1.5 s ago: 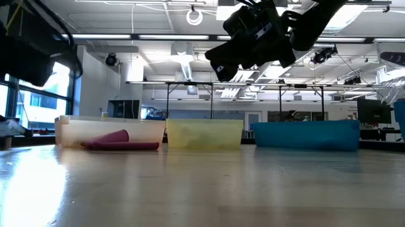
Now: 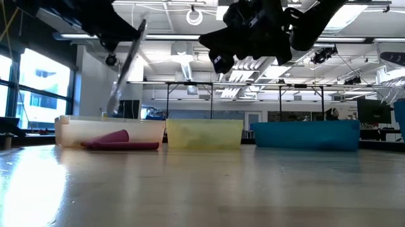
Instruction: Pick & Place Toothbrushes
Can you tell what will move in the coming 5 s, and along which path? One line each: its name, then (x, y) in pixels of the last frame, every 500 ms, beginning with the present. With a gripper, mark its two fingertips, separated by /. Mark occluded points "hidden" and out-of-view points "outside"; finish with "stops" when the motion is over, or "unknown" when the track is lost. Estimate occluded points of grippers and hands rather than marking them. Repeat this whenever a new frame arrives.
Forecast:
toothbrush in clear wrapper: (127, 68) (148, 66) (169, 64) (173, 62) (178, 57) (180, 58) (180, 59) (184, 60) (197, 57) (227, 40) hidden
robot's left gripper: (140, 37)/(139, 37) (169, 42)/(169, 42) (176, 36)/(176, 36) (176, 36)/(176, 35) (179, 28)/(179, 28) (181, 31)/(181, 31) (181, 31)/(181, 31) (182, 33)/(180, 30) (174, 28)/(171, 24) (152, 20)/(147, 16) (147, 34)/(141, 31)
robot's right gripper: (202, 39)/(202, 39) (193, 46)/(193, 46) (188, 45)/(188, 46) (185, 36)/(189, 45) (175, 34)/(178, 43) (174, 37)/(176, 41) (174, 39)/(175, 40) (174, 41)/(175, 42) (187, 47)/(187, 48) (229, 23)/(229, 23) outside

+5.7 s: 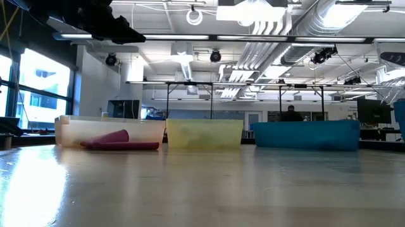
toothbrush in clear wrapper: hidden (396, 22) (394, 60) (392, 71) stops
robot's left gripper: (145, 40)/(138, 37) (145, 40)/(139, 37) (145, 40)/(139, 37) (145, 40)/(139, 37) (145, 39)/(139, 36) (144, 37)/(141, 36) (145, 46)/(145, 46) (141, 51)/(141, 51) (135, 53)/(135, 53) (125, 71)/(125, 71) (125, 70)/(125, 70)
robot's right gripper: outside outside outside outside outside (286, 1)/(286, 1) (249, 13)/(249, 13) (246, 53)/(246, 53) (257, 32)/(257, 32) (278, 27)/(278, 27) (305, 16)/(305, 16)

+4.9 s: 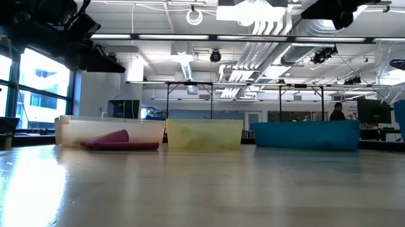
robot's left gripper: (125, 70)/(125, 70) (124, 71)/(124, 71) (126, 66)/(126, 66) (126, 64)/(126, 64) (126, 62)/(126, 62) (126, 63)/(126, 63) (126, 63)/(126, 63) (124, 50)/(124, 50) (103, 17)/(103, 17) outside (63, 49)/(63, 49)
robot's right gripper: (299, 17)/(299, 17) (324, 20)/(324, 21) (334, 23)/(334, 23) (317, 52)/(317, 52) (318, 61)/(318, 61) stops

